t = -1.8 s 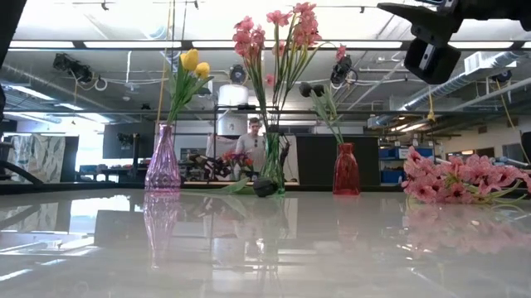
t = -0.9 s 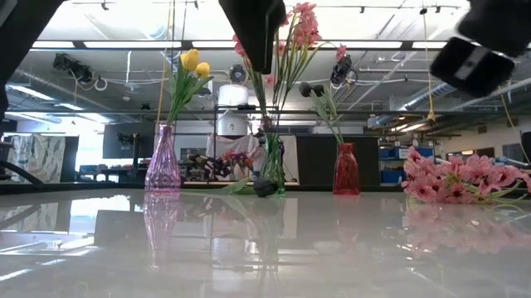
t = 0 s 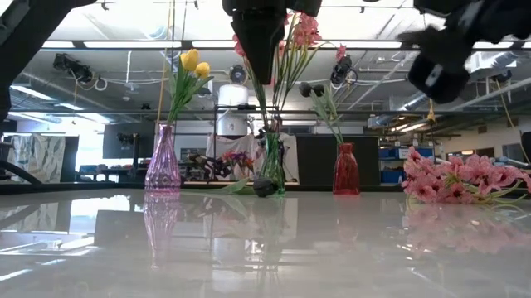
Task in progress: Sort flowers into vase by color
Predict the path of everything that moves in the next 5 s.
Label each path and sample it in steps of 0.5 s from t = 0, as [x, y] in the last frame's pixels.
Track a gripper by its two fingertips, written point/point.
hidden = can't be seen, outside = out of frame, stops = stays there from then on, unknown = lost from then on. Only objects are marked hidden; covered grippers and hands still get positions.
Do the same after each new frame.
robot's left gripper: [264, 84]/[262, 84] [268, 90]/[265, 91] [275, 90]/[272, 90] [259, 111]/[254, 114] [255, 121]/[250, 127] [253, 149]/[242, 161] [236, 155]/[221, 169] [241, 159]/[224, 175] [245, 169]/[229, 186] [257, 175]/[241, 193] [264, 179]/[249, 197]
robot's right gripper: [417, 0]/[400, 39] [392, 16]/[381, 49] [392, 16]/[381, 49] [393, 11]/[382, 45] [394, 7]/[382, 42] [394, 7]/[382, 42] [393, 6]/[382, 41] outside/[379, 30] outside/[379, 29] outside/[378, 27] outside/[378, 24]

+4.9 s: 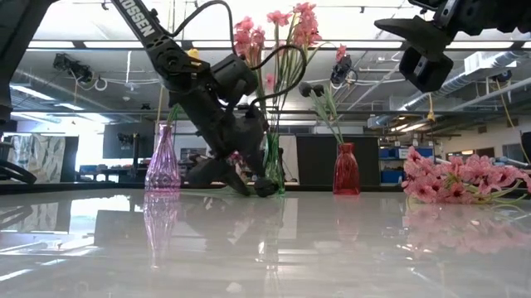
black tulip with green stem: [244, 189] [244, 189] [245, 189] [246, 187] [251, 173] [255, 158] [262, 141] [280, 109] [298, 68] [315, 19] hidden
robot's left gripper: [263, 178]/[248, 196] [261, 181]/[249, 197] [254, 185]/[248, 192] [252, 187]/[250, 189] [252, 187]/[251, 188] [259, 175]/[258, 176] [271, 137]/[270, 138] [294, 101]/[294, 102] [314, 53]/[314, 53] outside outside
robot's right gripper: outside/[378, 25] outside/[378, 22] outside/[377, 21] outside/[378, 22] outside/[378, 22] outside/[377, 21] outside/[377, 17] stops

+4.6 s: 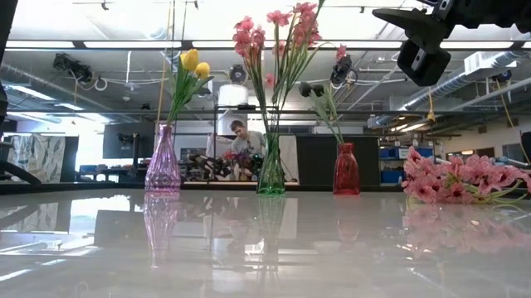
black tulip with green stem: [318, 10] hidden hidden hidden [378, 26] [380, 36] [379, 46] [378, 55] [376, 60] [374, 66] [372, 71]
robot's left gripper: outside outside outside outside outside outside [387, 3]/[388, 3] [388, 17]/[389, 17] [391, 22]/[392, 23] [382, 33]/[383, 33] [381, 48]/[382, 48]

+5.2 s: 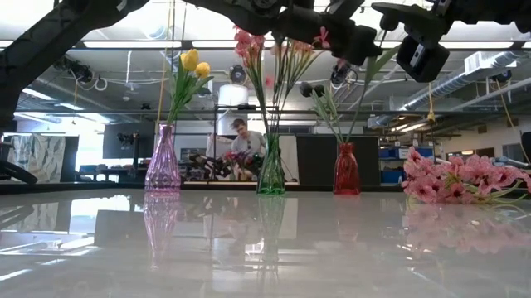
black tulip with green stem: [372, 73] [371, 75] [365, 91] [372, 102] stops
robot's left gripper: [379, 49]/[380, 49] [377, 50]/[378, 50] [371, 58]/[375, 59] [366, 62]/[372, 65] [372, 55]/[381, 58] [366, 20]/[375, 23] outside outside outside [270, 21]/[272, 13] [227, 60]/[225, 54]

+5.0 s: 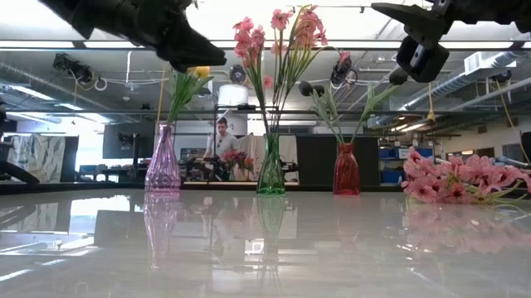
robot's left gripper: [227, 60]/[225, 54] [198, 81]/[195, 76] [180, 112]/[175, 109] stops
robot's right gripper: outside/[375, 6] outside/[375, 6] outside/[375, 6] outside/[375, 6] outside/[375, 6] outside outside/[377, 9] [516, 45]/[476, 45] [522, 91]/[492, 80] [493, 120]/[466, 108] [473, 161]/[449, 148]

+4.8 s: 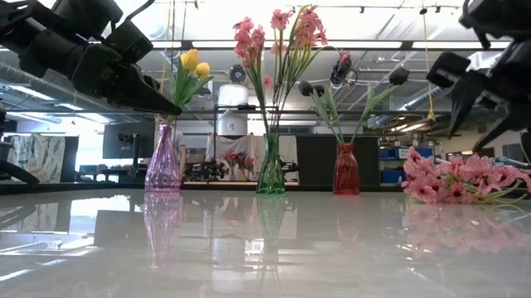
pink flower bunch: [463, 180] [463, 181] [465, 182] [465, 182] [468, 181] [480, 165] [493, 168] [498, 178] [499, 177] [498, 161] [496, 140]
robot's right gripper: [477, 148]/[452, 134] [473, 169]/[448, 156] [471, 172]/[443, 159] [470, 170]/[449, 161] [460, 165]/[459, 165] [472, 125]/[470, 125] outside/[522, 26] outside/[495, 47] [505, 157]/[462, 143] [506, 203]/[463, 191] [497, 203]/[473, 196]

